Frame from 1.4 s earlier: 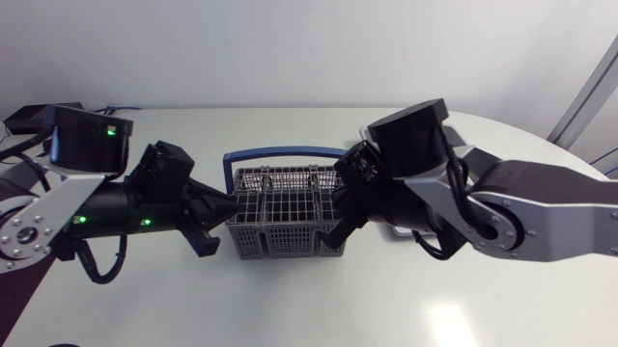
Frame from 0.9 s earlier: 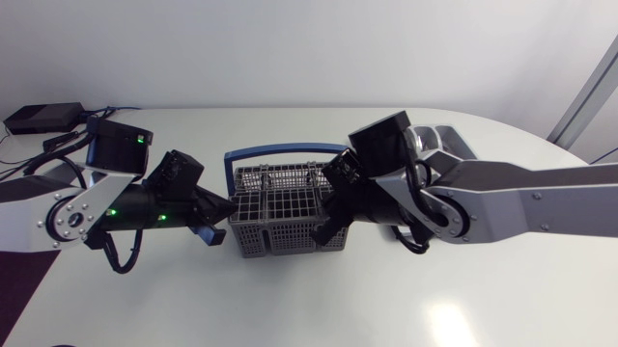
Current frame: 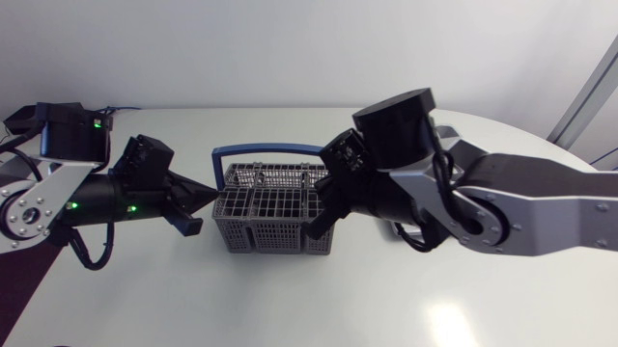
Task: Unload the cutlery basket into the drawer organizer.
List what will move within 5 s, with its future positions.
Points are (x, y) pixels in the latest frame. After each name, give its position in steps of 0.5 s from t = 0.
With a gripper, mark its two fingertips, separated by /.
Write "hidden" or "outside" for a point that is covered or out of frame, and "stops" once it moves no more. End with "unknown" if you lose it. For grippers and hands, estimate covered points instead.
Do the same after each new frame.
robot's left gripper: (217, 200)/(220, 202) (196, 203)/(198, 205) (206, 210)/(209, 212) (207, 210)/(209, 213) (202, 213)/(205, 215) (188, 207)/(191, 210) (149, 186)/(162, 196) (103, 181)/(145, 198) (89, 180)/(138, 196) (84, 203)/(137, 213) (82, 217)/(136, 220)
robot's right gripper: (316, 187)/(318, 186) (361, 192)/(363, 191) (349, 201)/(350, 200) (341, 197)/(343, 196) (337, 194)/(339, 193) (385, 181)/(387, 180) (462, 166)/(489, 157) (493, 173)/(558, 159) (513, 182)/(585, 171) (496, 204)/(559, 199) (485, 215)/(541, 215)

